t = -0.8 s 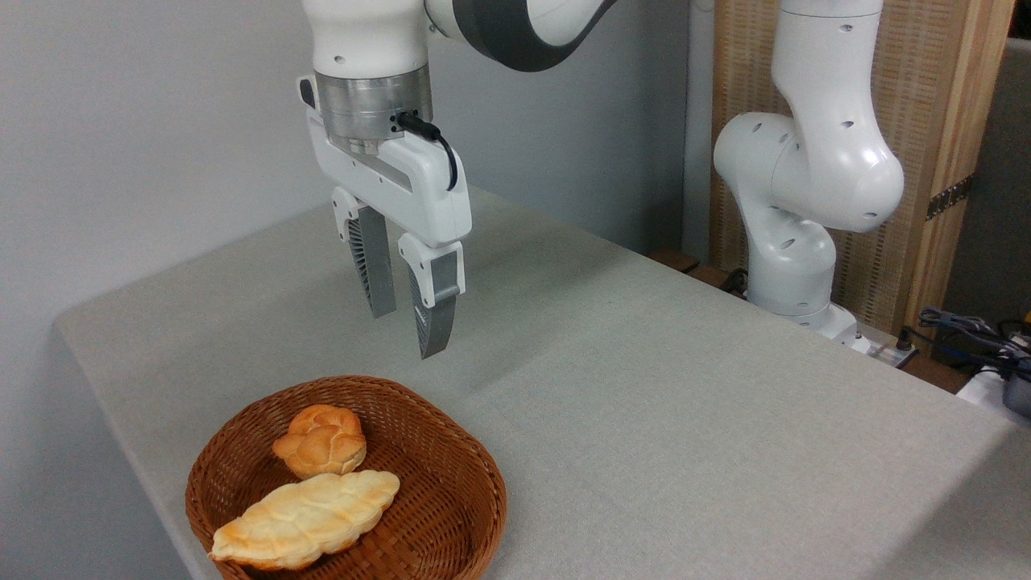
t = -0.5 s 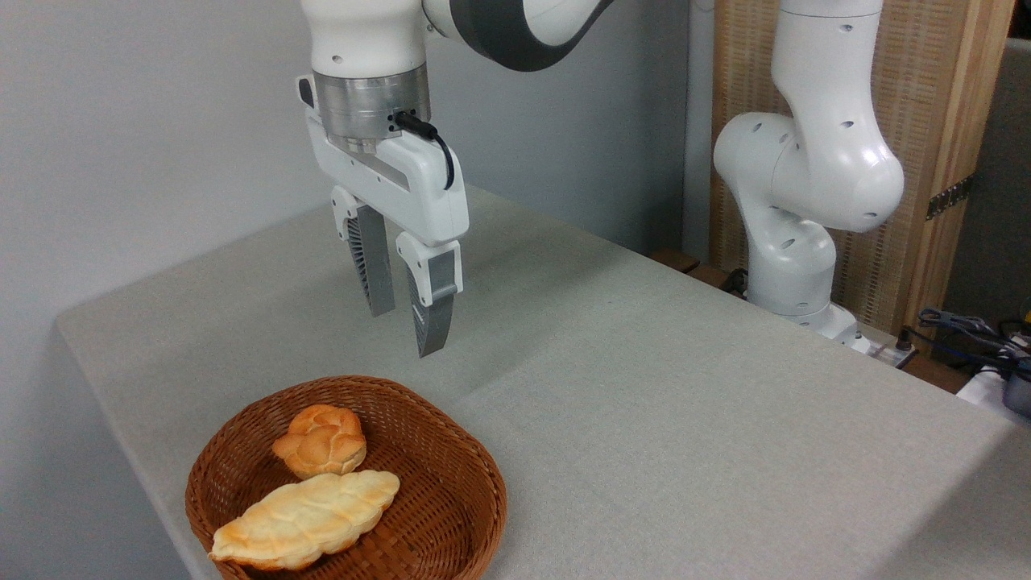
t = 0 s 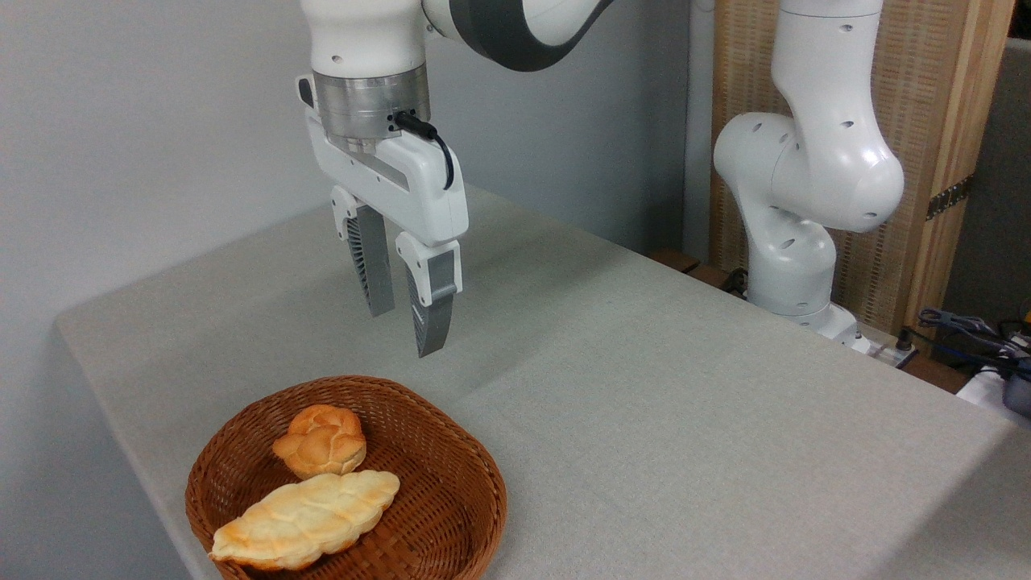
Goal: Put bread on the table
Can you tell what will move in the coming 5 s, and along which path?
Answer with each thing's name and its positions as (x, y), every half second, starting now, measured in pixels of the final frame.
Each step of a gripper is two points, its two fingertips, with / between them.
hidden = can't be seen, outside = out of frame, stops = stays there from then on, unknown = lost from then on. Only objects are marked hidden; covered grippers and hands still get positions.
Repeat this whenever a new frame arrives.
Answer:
round knotted bread roll: (321, 443) (321, 443) (321, 443) (318, 444) (317, 445) (317, 447) (314, 445) (329, 371) (416, 333) (435, 358) (454, 383)
robot gripper: (382, 313)/(430, 354) (343, 332)/(388, 375) (312, 379)/(353, 426) (304, 415)/(340, 462) (304, 422)/(337, 470) (306, 429)/(333, 466) (304, 429)/(325, 458) (319, 354)/(341, 382) (403, 321)/(428, 345) (398, 319)/(428, 349) (392, 317)/(427, 354)

